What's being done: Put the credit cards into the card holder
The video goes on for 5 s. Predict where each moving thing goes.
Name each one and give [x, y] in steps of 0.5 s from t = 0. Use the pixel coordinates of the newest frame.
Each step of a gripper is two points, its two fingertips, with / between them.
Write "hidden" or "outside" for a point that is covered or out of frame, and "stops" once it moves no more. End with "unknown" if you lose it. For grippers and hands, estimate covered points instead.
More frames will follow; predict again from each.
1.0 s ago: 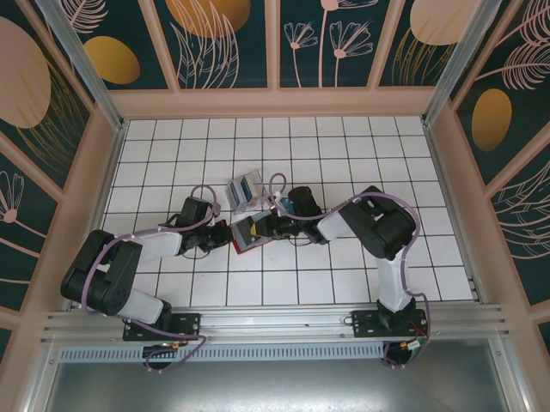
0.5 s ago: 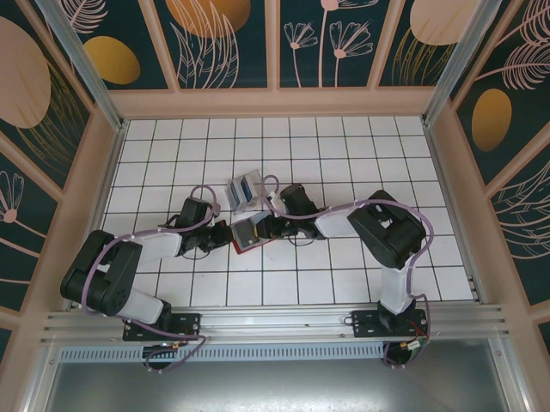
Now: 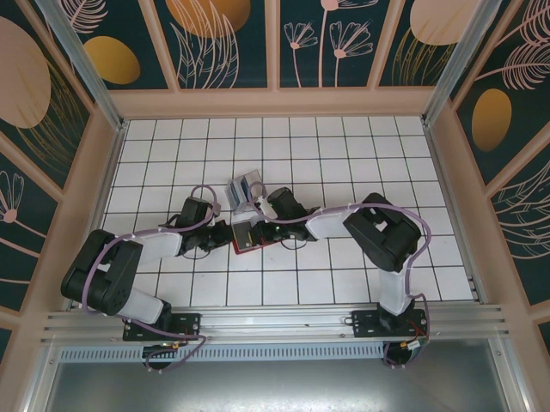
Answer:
red card holder: [256, 233] [253, 233] [249, 234] [239, 235] [243, 235] [257, 235] stops
black credit card: [243, 235] [241, 235] [237, 235] [227, 236] [233, 233] [249, 233] hidden hidden hidden hidden hidden
robot's left gripper: [231, 237]/[233, 236] [213, 240]/[226, 235] [211, 242]/[227, 233] [215, 239]/[225, 232] [225, 230]/[232, 226] [253, 229]/[261, 226] [255, 232]/[261, 230] [255, 235]/[259, 233] stops
robot's right gripper: [251, 238]/[251, 238] [264, 218]/[275, 215] [274, 221]/[277, 220] [261, 230]/[261, 230] [258, 234]/[259, 234] [265, 233]/[265, 233] [271, 229]/[275, 229] [273, 230]/[277, 230] [273, 230]/[273, 230] [265, 230]/[265, 230] [264, 231]/[264, 231]

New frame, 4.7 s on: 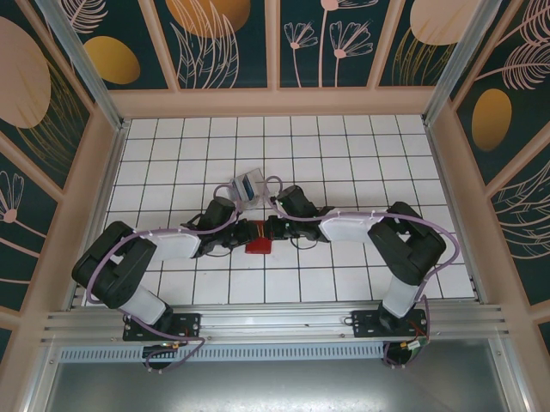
robot's left gripper: [254, 235]/[258, 233] [253, 235]/[257, 234] [253, 235]/[255, 234] [253, 235]/[255, 234] [253, 235]/[255, 234] [246, 236]/[250, 234] [215, 192]/[232, 189] [170, 200]/[204, 201] [146, 201]/[177, 198] [147, 188]/[178, 184] [147, 187]/[177, 183]
robot's right gripper: [265, 231]/[265, 231] [262, 233]/[263, 233] [262, 234]/[262, 234] [261, 234]/[261, 234] [261, 235]/[261, 235] [262, 231]/[266, 231] [300, 180]/[323, 174] [369, 186]/[402, 192] [374, 196]/[404, 200] [374, 182]/[403, 186] [371, 184]/[400, 188]

